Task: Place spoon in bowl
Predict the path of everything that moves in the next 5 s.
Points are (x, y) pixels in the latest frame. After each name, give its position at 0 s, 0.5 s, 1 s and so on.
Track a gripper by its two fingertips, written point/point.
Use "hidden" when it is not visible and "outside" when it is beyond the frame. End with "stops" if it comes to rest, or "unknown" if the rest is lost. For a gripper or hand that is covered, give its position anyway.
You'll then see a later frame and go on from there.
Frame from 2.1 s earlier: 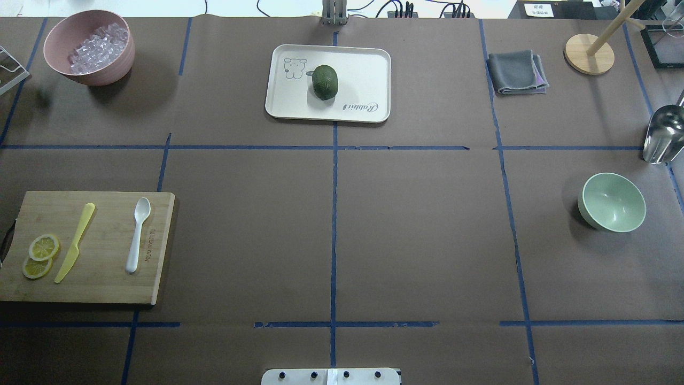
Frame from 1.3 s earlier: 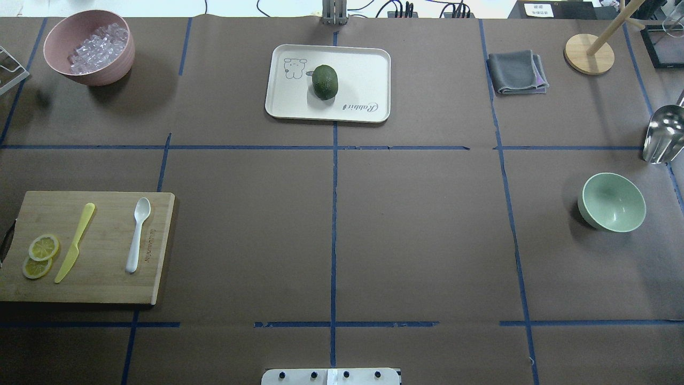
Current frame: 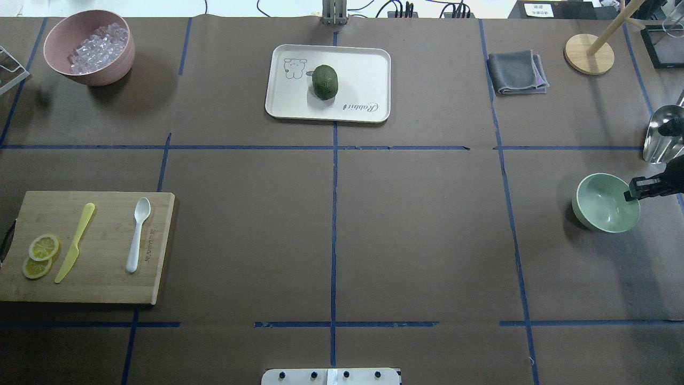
green bowl: (606, 203) (593, 191) (526, 164) (427, 166) (339, 193) (329, 205) (330, 211) stops
robot's right gripper: (620, 198)/(634, 197) (616, 190)/(617, 190) (544, 167)/(546, 167) (442, 177)/(444, 177) (368, 200)/(370, 201) (357, 213)/(359, 213) (357, 218)/(360, 218) (350, 197)/(380, 206) (406, 147)/(447, 153) (532, 111)/(573, 110) (681, 132)/outside

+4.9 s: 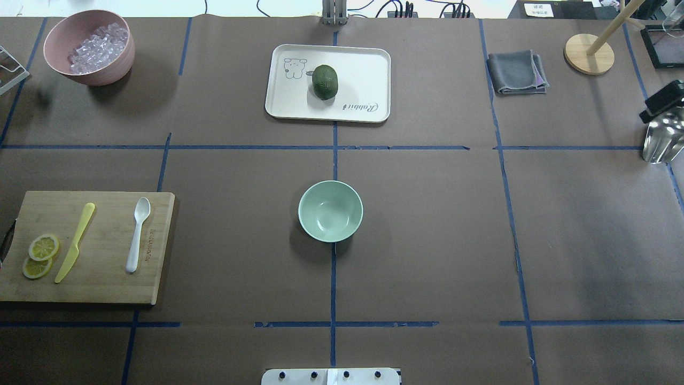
robot's left gripper: outside outside outside/(38, 154) (72, 188)/(113, 192) (98, 218)/(138, 222) (110, 231)/(146, 235) (113, 229)/(147, 233) (118, 230)/(150, 234) (127, 232)/(149, 235) (136, 233)/(143, 233) (148, 229)/(154, 229)
robot's right gripper: (643, 121)/(683, 111) outside outside outside outside outside stops

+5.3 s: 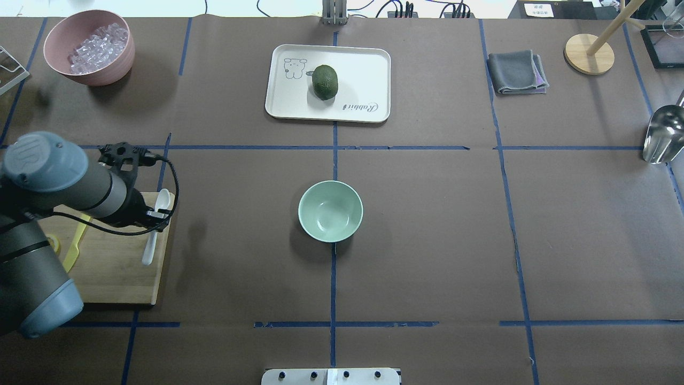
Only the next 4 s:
white spoon: (156, 226) (243, 216) (322, 225) (331, 226) stops
robot's left gripper: (178, 217)/(184, 217) (271, 220)/(278, 220) (327, 226)/(334, 226) (326, 226)/(337, 226) (300, 212)/(341, 214) (218, 184)/(258, 191) (97, 153)/(135, 165) outside outside

